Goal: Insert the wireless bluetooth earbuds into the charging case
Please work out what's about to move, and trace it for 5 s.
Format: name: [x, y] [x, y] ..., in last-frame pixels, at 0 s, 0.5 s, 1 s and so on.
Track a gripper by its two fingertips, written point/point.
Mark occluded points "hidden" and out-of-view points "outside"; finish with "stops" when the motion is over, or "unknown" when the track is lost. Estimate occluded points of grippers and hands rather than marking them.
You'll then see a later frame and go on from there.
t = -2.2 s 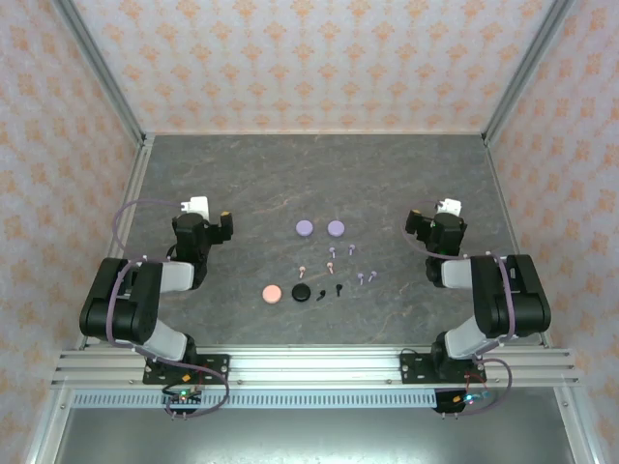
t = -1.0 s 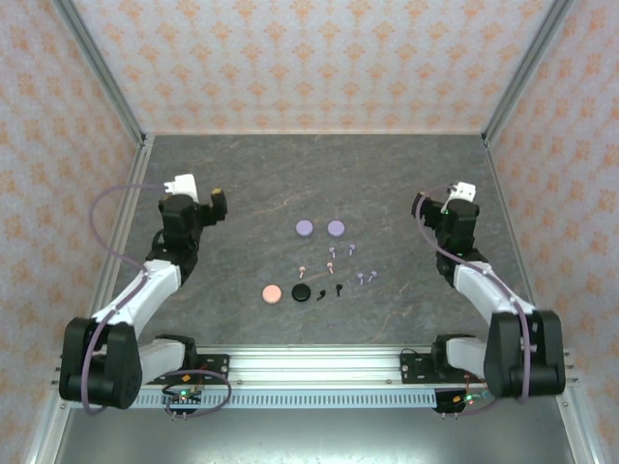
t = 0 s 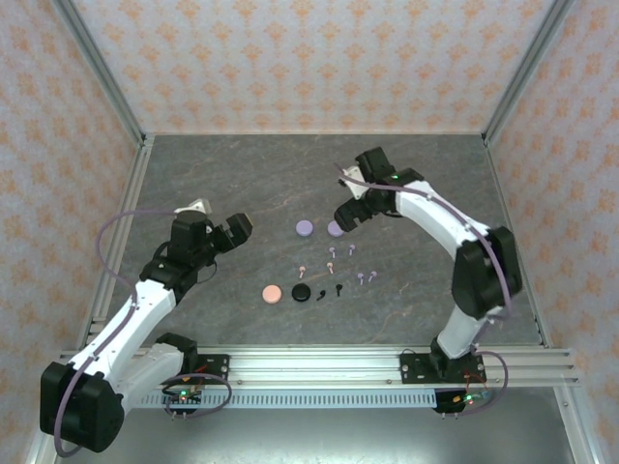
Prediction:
purple charging case: [336, 228] [336, 228] hidden hidden hidden [335, 221] [334, 223] [333, 223] [333, 222] [333, 220] [313, 222]
robot's left gripper: [217, 235]/[245, 221] [214, 238]/[242, 224] [214, 240]/[243, 226] [215, 241]/[243, 227] [226, 241]/[252, 229] [256, 225]/[274, 220] [298, 222]/[311, 224] [324, 227]/[334, 229] [331, 228]/[337, 230] [331, 227]/[334, 228] [309, 227]/[312, 229]
robot's right gripper: [344, 220]/[370, 201] [331, 239]/[345, 218] [333, 240]/[344, 223] [333, 240]/[341, 227] [333, 225]/[342, 213] [330, 229]/[340, 214] [330, 232]/[340, 215] [330, 233]/[340, 215] [329, 234]/[339, 216] [327, 245]/[343, 216] [352, 236]/[376, 212]

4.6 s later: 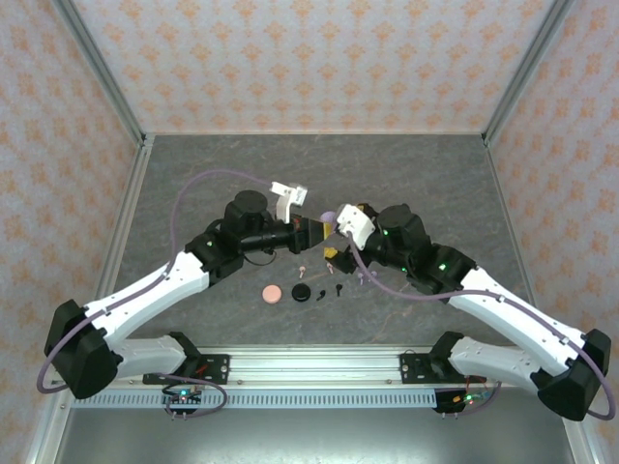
purple charging case: [329, 219] [309, 222] [314, 223] [315, 226] [316, 228] [317, 229] [314, 234] [312, 237] stops
robot's left gripper: [327, 226]/[330, 227] [307, 227]/[310, 229] [312, 228]/[315, 232] [314, 230]/[317, 233] [316, 233]/[318, 237] [316, 234]/[318, 238] [313, 241]/[315, 246] [309, 245]/[312, 250] stops
robot's right gripper: [328, 247]/[348, 216] [350, 231]/[371, 210] [324, 231]/[336, 214] [323, 218]/[333, 204] [319, 211]/[331, 200] [335, 203]/[352, 194] [364, 213]/[386, 212] [366, 250]/[384, 251] [354, 251]/[369, 251] [347, 246]/[358, 247] [348, 247]/[353, 247]

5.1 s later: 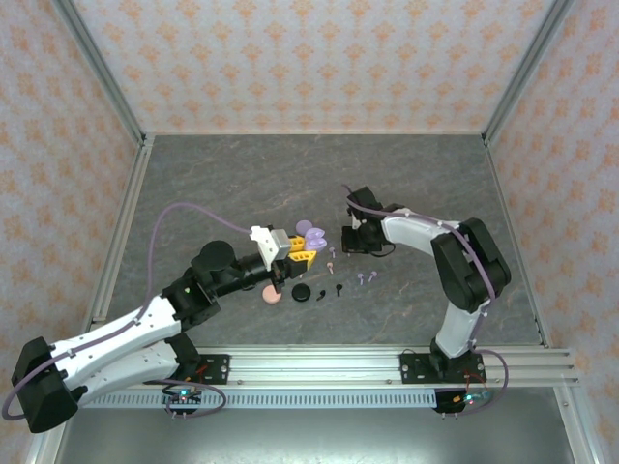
purple charging case: [315, 240] [320, 240] [323, 237] [324, 237] [325, 237] [325, 237] [325, 237] [322, 237] [305, 239] [290, 241] [277, 245]
purple earbud: [349, 250] hidden [366, 221] [346, 228] [333, 236] [329, 239] [328, 241] hidden hidden [293, 245] [281, 249]
robot's left gripper: [312, 246]/[315, 251] [317, 245]/[320, 250] [321, 242]/[324, 247] [323, 243]/[326, 248] [323, 242]/[326, 247] [323, 242]/[326, 246] [323, 242]/[326, 246] [322, 242]/[325, 246] [306, 241]/[309, 246] [290, 248]/[293, 252] [278, 251]/[282, 256]
robot's right gripper: [347, 247]/[353, 247] [365, 212]/[370, 212] [370, 211]/[373, 211] [337, 223]/[341, 222] [335, 225]/[339, 224] [332, 228]/[335, 228] [329, 233]/[333, 233] [326, 230]/[344, 226] [357, 216]/[379, 219] [342, 245]/[359, 245] [326, 251]/[339, 249]

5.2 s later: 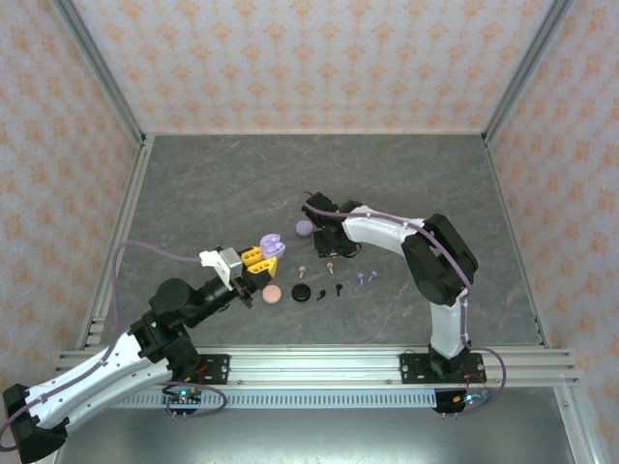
purple charging case: [272, 246] [278, 247] [291, 244] [311, 236] [324, 229] stops
purple earbud: [276, 250] [282, 251] [295, 248] [314, 240] [326, 233] hidden hidden hidden hidden hidden [326, 233]
purple earbud: [333, 252] [333, 253] [333, 253] hidden [324, 222] [320, 227] stops
robot's left gripper: [273, 252]/[276, 257] [278, 253]/[281, 258] [288, 253]/[292, 257] [313, 239]/[317, 243] [323, 235]/[326, 240] stops
robot's right gripper: [327, 251]/[338, 249] [327, 250]/[334, 249] [333, 235]/[338, 235] [338, 206]/[341, 205] [328, 213]/[331, 212] [323, 221]/[326, 220] [323, 223]/[326, 221] [324, 224]/[327, 222] [321, 225]/[326, 223] [320, 223]/[326, 220] [329, 219]/[347, 208]

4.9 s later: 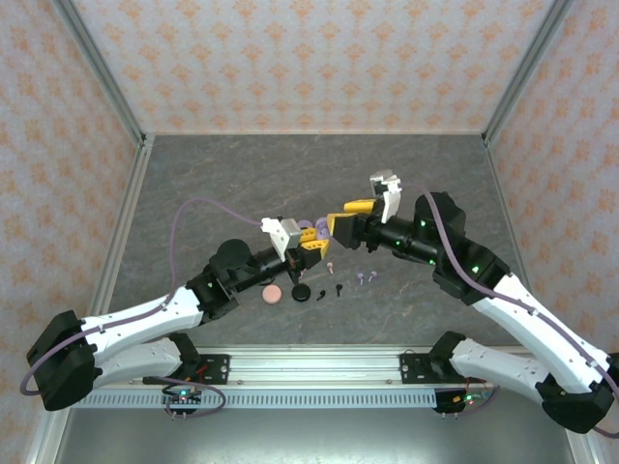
purple charging case: [324, 229] [327, 233] [329, 238] [331, 225] [335, 211] hidden [337, 222] [337, 222] [337, 222] hidden hidden
robot's left gripper: [325, 235]/[328, 240] [328, 240]/[330, 245] [329, 240]/[331, 245] [334, 227]/[338, 230] [333, 216]/[337, 217] [341, 220]/[347, 221] [328, 212]/[344, 215] [274, 200]/[300, 203] [233, 214]/[262, 210] stops
robot's right gripper: [329, 217]/[345, 207] [317, 233]/[332, 223] [328, 236]/[340, 224] [364, 220]/[390, 216] [393, 223]/[433, 220] [396, 229]/[437, 227] [379, 231]/[419, 223] [334, 247]/[360, 222] [303, 233]/[326, 217] [295, 235]/[313, 222] [297, 235]/[309, 226]

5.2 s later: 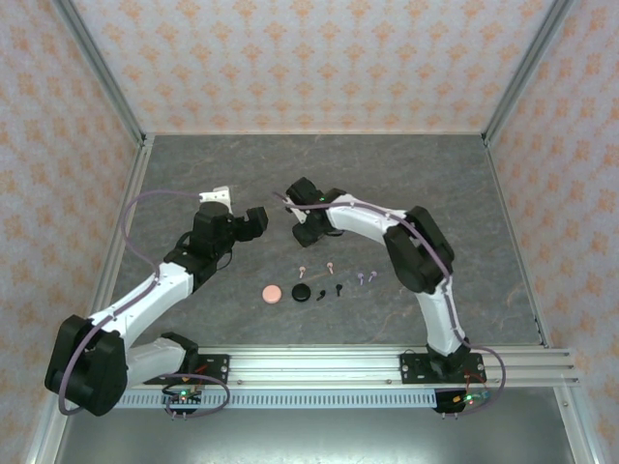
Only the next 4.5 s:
purple charging case: hidden [317, 216] hidden hidden hidden [326, 224] [321, 223] [316, 223] [315, 226] [311, 229]
robot's left gripper: [231, 215]/[260, 210] [265, 200]/[284, 200] [312, 219]/[325, 223] [324, 227]/[331, 230] [327, 229]/[330, 231] [321, 226]/[323, 228] [312, 230]/[314, 233] [312, 229]/[314, 232] [312, 230]/[315, 234] [307, 234]/[309, 238]
robot's right gripper: [304, 237]/[315, 229] [316, 229]/[327, 217] [321, 238]/[330, 224] [323, 236]/[333, 222] [325, 233]/[337, 219] [325, 241]/[352, 211] [331, 225]/[354, 204] [322, 225]/[342, 206] [318, 210]/[340, 194] [356, 205]/[385, 200]

